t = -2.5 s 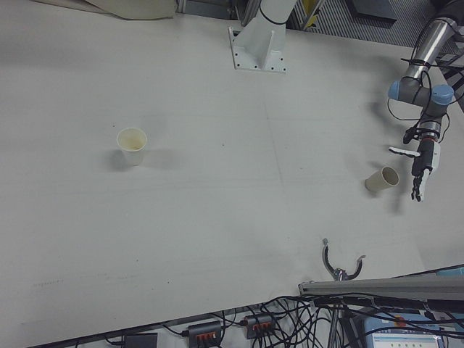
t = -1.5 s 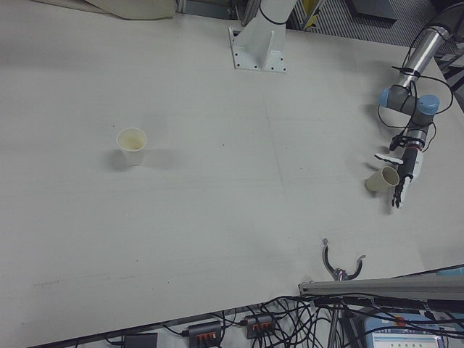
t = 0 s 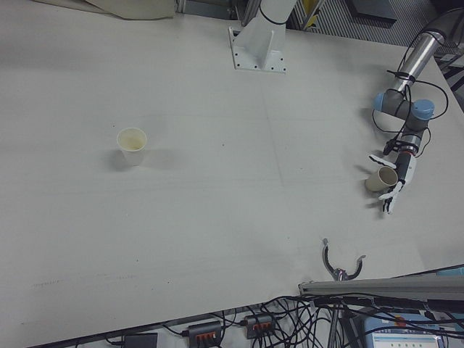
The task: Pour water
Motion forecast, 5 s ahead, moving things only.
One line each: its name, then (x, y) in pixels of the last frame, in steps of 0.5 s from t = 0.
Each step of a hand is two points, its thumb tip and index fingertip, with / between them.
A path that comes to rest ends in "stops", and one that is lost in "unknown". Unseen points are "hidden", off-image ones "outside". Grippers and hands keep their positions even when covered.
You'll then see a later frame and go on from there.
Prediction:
beige paper cup: (381, 179) (381, 179) (381, 180) (382, 179) (385, 177) (389, 176) (396, 174) (407, 171) (418, 167) (421, 167) (424, 167)
left robot hand: outside outside outside outside outside outside outside outside (89, 30)/(17, 111) (84, 48)/(13, 131) (77, 71)/(8, 156)
right robot hand: (370, 156)/(379, 198) (369, 160)/(378, 197) (369, 164)/(378, 195) (370, 169)/(382, 190) (373, 170)/(386, 188) (377, 169)/(390, 187) (384, 167)/(397, 186) (394, 163)/(408, 183) (405, 159)/(420, 180) (408, 158)/(424, 179) (410, 158)/(426, 179)

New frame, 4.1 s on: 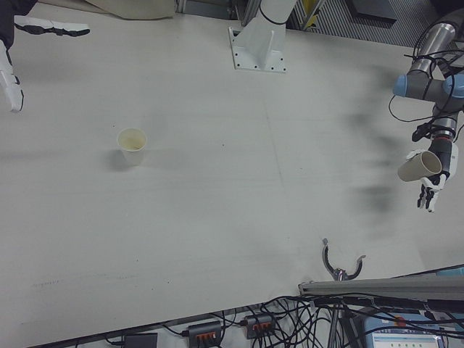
beige paper cup: (420, 167) (422, 167) (424, 167) (426, 167) (427, 168) (428, 168) (430, 169) (435, 168) (442, 167) stops
left robot hand: (89, 30)/(17, 111) (83, 52)/(12, 136) (76, 75)/(7, 161) (74, 95)/(8, 181) (90, 102)/(32, 182) (107, 110)/(56, 182) (118, 115)/(68, 181) (124, 116)/(73, 176) (135, 118)/(92, 172) (142, 120)/(105, 169) (145, 125)/(110, 171)
right robot hand: (407, 158)/(422, 179) (409, 158)/(424, 179) (411, 158)/(427, 179) (413, 158)/(429, 179) (414, 159)/(430, 180) (415, 160)/(431, 181) (417, 160)/(433, 181) (422, 159)/(439, 180) (430, 159)/(447, 180) (434, 159)/(452, 179) (433, 159)/(451, 179)

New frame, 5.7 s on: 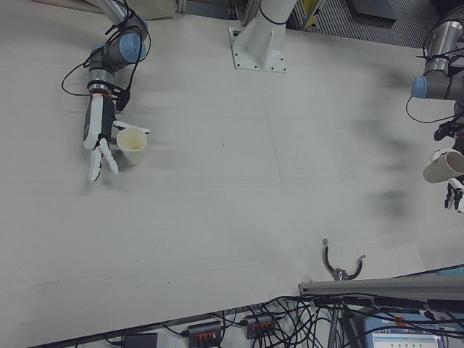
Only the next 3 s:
white paper cup: (133, 146) (138, 146) (143, 147) (139, 145) (134, 143) stops
beige paper cup: (444, 167) (444, 168) (444, 168) (440, 167) (437, 165) (394, 154) (349, 144)
left robot hand: (149, 131)/(117, 173) (157, 131)/(132, 166) (165, 130)/(146, 159) (160, 133)/(143, 157) (155, 137)/(138, 156) stops
right robot hand: (431, 159)/(450, 180) (431, 160)/(449, 180) (431, 160)/(448, 181) (426, 158)/(444, 179) (421, 156)/(439, 177) (380, 144)/(393, 166) (336, 133)/(344, 155)

